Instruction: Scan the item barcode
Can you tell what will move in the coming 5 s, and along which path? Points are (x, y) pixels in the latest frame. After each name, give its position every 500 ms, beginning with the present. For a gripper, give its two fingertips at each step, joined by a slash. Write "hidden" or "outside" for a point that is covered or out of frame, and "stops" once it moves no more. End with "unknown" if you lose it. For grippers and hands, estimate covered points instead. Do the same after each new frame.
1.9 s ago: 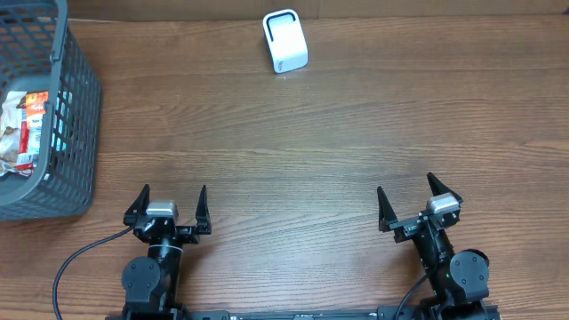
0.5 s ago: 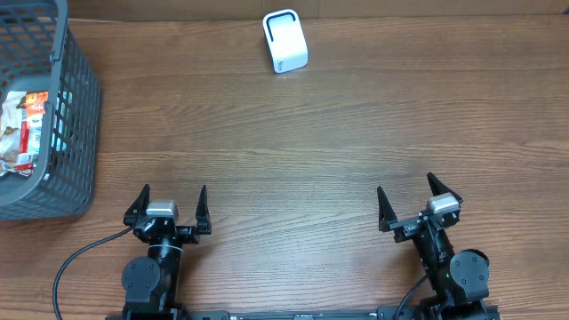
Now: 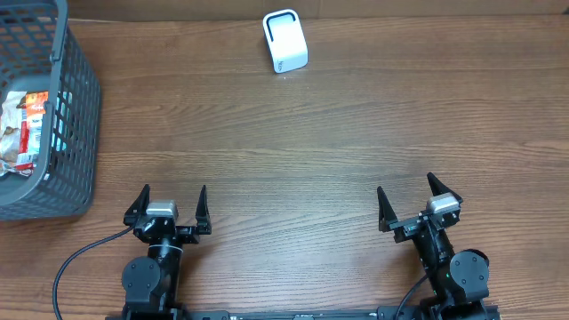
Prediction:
robot's left gripper: (153, 186)/(201, 188) (153, 186)/(201, 188) (153, 186)/(201, 188) (153, 186)/(201, 188) (152, 195)/(201, 197) (125, 192)/(183, 195) (112, 153)/(177, 152) (124, 73)/(184, 74) outside outside/(6, 97) (4, 124)/(49, 111)

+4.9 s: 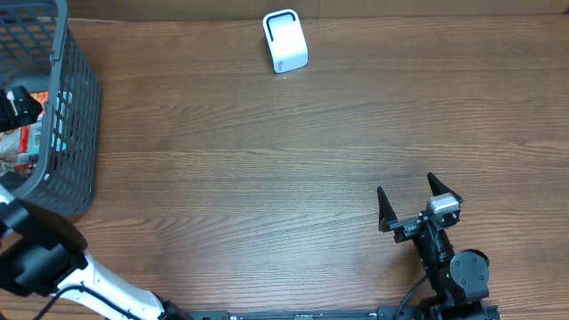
teal packet: (44, 130) (44, 130) (44, 130) (44, 130) (44, 130) hidden (69, 46) (234, 94) (331, 163) (342, 168) (353, 174)
small orange box: (37, 104) (37, 104) hidden hidden hidden hidden (53, 28) (231, 77) (335, 145) hidden hidden
robot's left gripper: outside/(40, 108) (29, 119)/(72, 111) (31, 122)/(74, 115) (50, 133)/(76, 128) (45, 131)/(70, 125) outside (68, 63)/(101, 56) (230, 106)/(256, 109) (314, 165)/(337, 173) (329, 165)/(350, 172) (336, 169)/(369, 184)

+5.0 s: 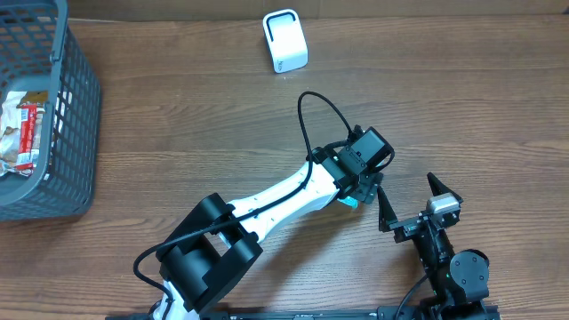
robot's left gripper: (336, 169)/(369, 184) (339, 160)/(378, 180) (337, 159)/(376, 180) (338, 150)/(378, 172) (318, 121)/(359, 136) (312, 115)/(355, 127) (325, 146)/(355, 153) (326, 156)/(348, 157) (327, 159)/(350, 160) (341, 160)/(347, 161) (343, 158)/(343, 158)

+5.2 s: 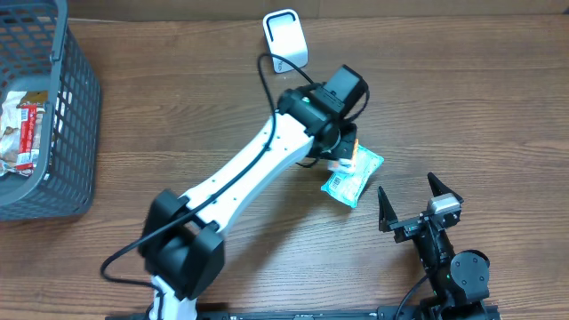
small orange box: (344, 156) (328, 163) (321, 165) stops
beige and brown snack pouch: (25, 133) (25, 133) (25, 133) (25, 133) (25, 133) (25, 133) (26, 135) (30, 137) (14, 122) (9, 92) (127, 114)
red stick packet: (26, 137) (26, 137) (26, 137) (26, 137) (26, 137) (26, 137) (26, 137) (26, 138) hidden (4, 100) (111, 126)
robot's left gripper: (334, 148)/(334, 148) (266, 150)/(266, 150) (159, 86)/(169, 85) outside/(4, 58) outside/(3, 96) (3, 143)/(46, 124) (19, 152)/(59, 137) (39, 146)/(46, 144) (5, 116)/(10, 113) outside (129, 117)/(133, 116)

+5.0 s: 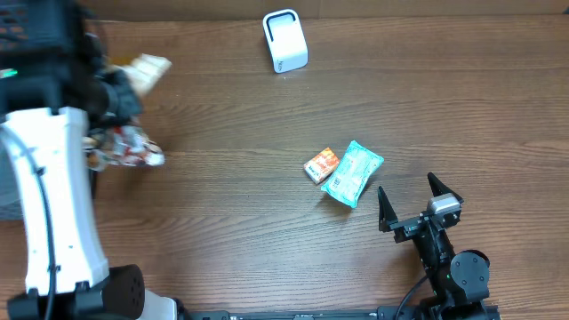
beige and brown snack pouch: (127, 114) (208, 166) (212, 169) (215, 173) (219, 176) stops
red stick packet: (111, 126) (196, 172) (202, 176) (208, 179) (213, 182) stops
robot's left gripper: (129, 117)/(133, 116) (208, 165)/(211, 164) (216, 183)/(238, 178) (205, 172)/(247, 166) (168, 113)/(215, 103) (159, 112)/(206, 101) stops
robot's right gripper: (382, 189)/(428, 175) (382, 189)/(428, 175) (382, 189)/(428, 175) (382, 189)/(428, 175) (382, 189)/(428, 175) (382, 189)/(428, 175) (382, 189)/(428, 175) (382, 189)/(428, 175) (382, 189)/(428, 175) (372, 196)/(415, 177) (410, 179)/(462, 167)

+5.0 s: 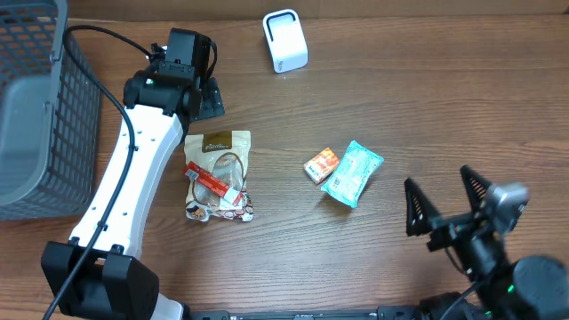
teal packet: (353, 174) (353, 174) (353, 174) (353, 174) (350, 174) (342, 165) (293, 166) (280, 176) (270, 182) (276, 179) (279, 177)
robot's right gripper: (410, 179)/(462, 167) (382, 143)/(419, 144) (364, 155)/(390, 162) (360, 162)/(384, 168) (358, 169)/(376, 174) (353, 157)/(353, 157) (282, 169)/(282, 169) (270, 182)/(270, 182) (279, 171)/(279, 171) (277, 170)/(301, 161) (314, 162)/(357, 160)

